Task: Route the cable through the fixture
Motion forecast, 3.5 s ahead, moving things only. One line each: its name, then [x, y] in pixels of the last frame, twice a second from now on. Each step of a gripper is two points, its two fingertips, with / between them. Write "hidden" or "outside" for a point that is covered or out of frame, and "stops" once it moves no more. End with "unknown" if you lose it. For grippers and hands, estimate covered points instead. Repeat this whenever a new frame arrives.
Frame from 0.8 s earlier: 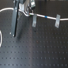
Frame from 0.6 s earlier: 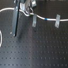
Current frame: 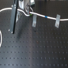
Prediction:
white cable with colored bands: [32, 13] [32, 13] [32, 11] [33, 10] [33, 12] [34, 13] [33, 13] [33, 15]
robot gripper: [28, 14]/[30, 13] [28, 13]/[30, 12] [29, 10]/[30, 9] [29, 7]/[30, 6] [30, 9]/[31, 8] [31, 11]/[32, 11] [30, 12]/[31, 12] [30, 15]/[31, 14]

